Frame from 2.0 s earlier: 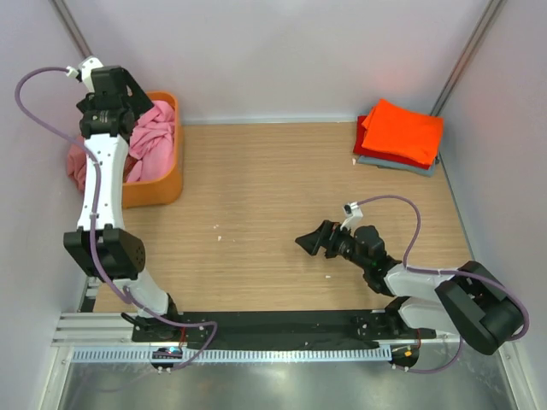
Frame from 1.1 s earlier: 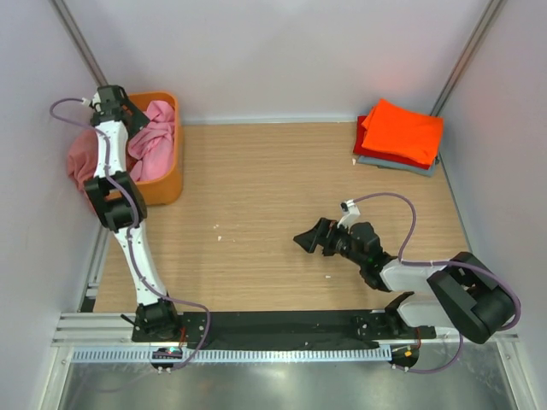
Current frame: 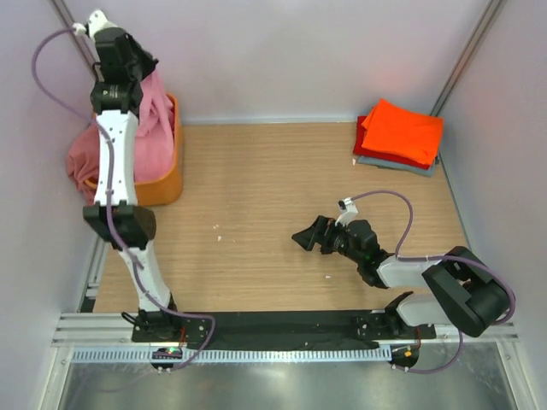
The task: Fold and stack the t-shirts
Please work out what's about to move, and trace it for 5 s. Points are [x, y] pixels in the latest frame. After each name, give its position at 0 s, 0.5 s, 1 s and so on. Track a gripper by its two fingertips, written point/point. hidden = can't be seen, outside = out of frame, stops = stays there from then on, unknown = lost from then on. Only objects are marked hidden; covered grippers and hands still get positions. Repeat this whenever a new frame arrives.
pink t-shirt: [152, 132] [203, 126] [240, 223] [240, 225] [240, 225] [267, 219] [275, 217] [275, 217] [276, 217] [277, 220] [274, 222]
robot's left gripper: [148, 53]/[148, 53] [148, 46]/[172, 39] [195, 200]/[221, 190] [154, 227]/[184, 215] [154, 234]/[183, 221] [156, 234]/[184, 221] [182, 228]/[202, 216] [218, 235]/[233, 227] [237, 226]/[243, 222] [232, 217]/[232, 217] [220, 224]/[220, 224]
robot's right gripper: [294, 236]/[312, 236] [305, 231]/[322, 231] [328, 194]/[353, 194] [217, 268]/[243, 250] [226, 267]/[232, 263] [324, 233]/[335, 233] [329, 223]/[359, 230] [313, 242]/[342, 247] [316, 245]/[344, 250] [324, 253]/[352, 261] [321, 259]/[345, 266]

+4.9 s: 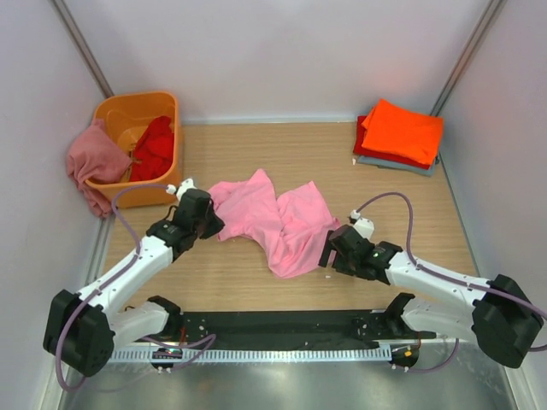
pink t-shirt: [275, 221] [269, 226] [262, 230] [259, 231] [259, 231] [258, 211] [271, 210] [298, 229] [289, 226] [285, 224] [285, 224]
robot's left gripper: [222, 223]/[222, 223] [206, 208]/[206, 208] [182, 214]/[182, 214] [184, 226]/[184, 226] [183, 227]/[183, 227] [155, 183]/[155, 183] [119, 151]/[119, 151] [164, 121]/[164, 121] [219, 120]/[244, 114] [212, 133]/[241, 129] [220, 193]/[247, 189]
robot's right gripper: [321, 261]/[347, 268] [328, 249]/[350, 258] [323, 244]/[344, 252] [306, 269]/[324, 276] [316, 276]/[316, 276] [352, 179]/[352, 179] [437, 157]/[437, 157] [439, 130]/[439, 130] [364, 122]/[386, 126] [348, 132]/[377, 138] [320, 170]/[343, 175]

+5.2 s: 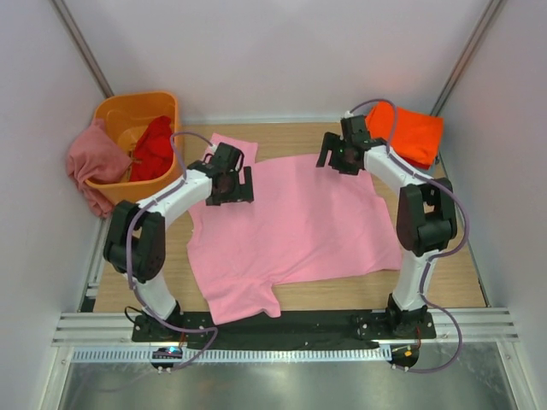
pink t-shirt: [285, 224] [279, 216] [274, 209] stops
robot's left gripper: [223, 204]/[249, 200] [223, 203]/[249, 199] [220, 180]/[244, 175] [203, 174]/[233, 165] [182, 272]/[203, 253] [191, 290]/[211, 272] [195, 289]/[208, 277] [205, 281]/[205, 281] [206, 280]/[206, 280] [207, 275]/[207, 275] [204, 268]/[204, 268]
robot's right gripper: [317, 165]/[339, 171] [307, 172]/[327, 177] [306, 150]/[324, 156] [304, 151]/[326, 154] [298, 205]/[320, 206] [304, 209]/[327, 210] [337, 207]/[365, 217] [363, 232]/[383, 251] [366, 253]/[379, 269] [372, 259]/[373, 261] [379, 244]/[379, 244]

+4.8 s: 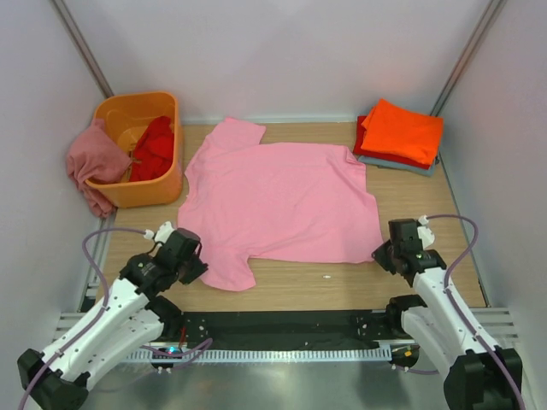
pink t-shirt: [272, 205] [280, 206] [284, 208] [286, 199] [286, 192] stops
robot's left gripper: [206, 268]/[206, 268] [198, 272]/[198, 272] [203, 262]/[203, 262] [215, 209]/[215, 209] [220, 186]/[220, 186] [215, 175]/[215, 175] [212, 178]/[212, 178] [210, 180]/[210, 180] [191, 172]/[219, 164] [187, 222]/[214, 211] [189, 233]/[212, 218]
robot's right gripper: [374, 256]/[374, 256] [392, 240]/[392, 240] [386, 241]/[386, 241] [381, 214]/[381, 214] [383, 207]/[383, 207] [385, 207]/[385, 207] [386, 208]/[386, 208] [384, 211]/[384, 211] [375, 183]/[397, 200] [374, 203]/[397, 221] [367, 217]/[388, 235]

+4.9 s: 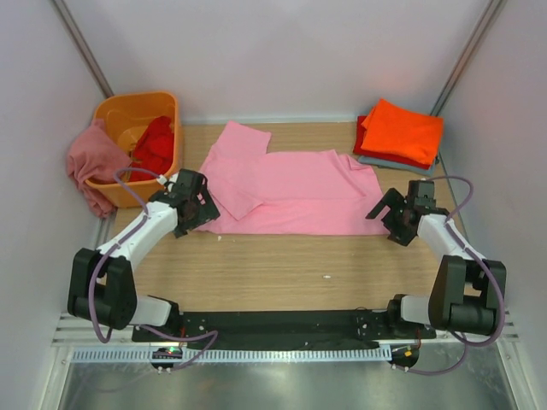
pink t-shirt: [286, 189] [286, 189] [286, 189] [292, 199] [296, 210] [300, 220] stops
robot's left gripper: [189, 232]/[213, 218] [190, 234]/[207, 222] [199, 226]/[199, 226] [201, 230]/[201, 230] [191, 253]/[202, 243] [171, 237]/[199, 226] [175, 237]/[203, 229] [157, 235]/[185, 223] stops
robot's right gripper: [368, 217]/[388, 236] [372, 219]/[391, 238] [381, 229]/[382, 230] [401, 231]/[401, 231] [406, 233]/[410, 239] [406, 205]/[421, 226] [271, 215]/[287, 213] [237, 242]/[245, 237] [244, 254]/[251, 248] [245, 256]/[252, 251] [251, 252]/[251, 252]

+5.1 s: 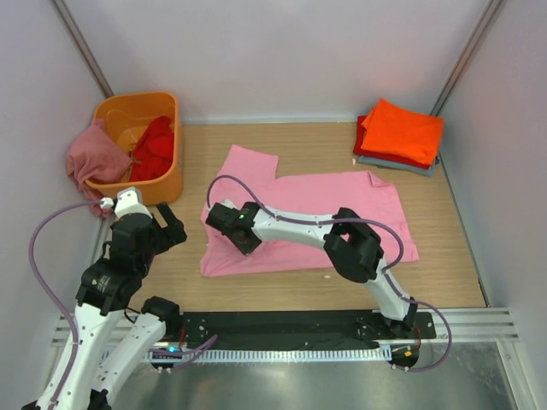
pink t-shirt: [300, 220] [300, 220] [300, 220] [300, 220] [300, 220] [300, 220] [298, 226] [296, 233] stops
robot's left gripper: [154, 235]/[181, 223] [153, 235]/[181, 223] [154, 234]/[182, 223] [155, 234]/[182, 223] [185, 229]/[208, 220] [221, 246]/[241, 238] [216, 255]/[235, 245] [202, 246]/[228, 236] [178, 236]/[209, 231] [176, 233]/[208, 230] [173, 232]/[205, 227]
robot's right gripper: [252, 247]/[252, 247] [259, 227]/[259, 227] [264, 209]/[265, 208] [269, 199]/[286, 188] [302, 203]/[323, 199] [339, 231]/[358, 239] [346, 243]/[363, 256] [355, 222]/[374, 235] [360, 187]/[372, 194] [359, 182]/[371, 187] [361, 191]/[372, 195]

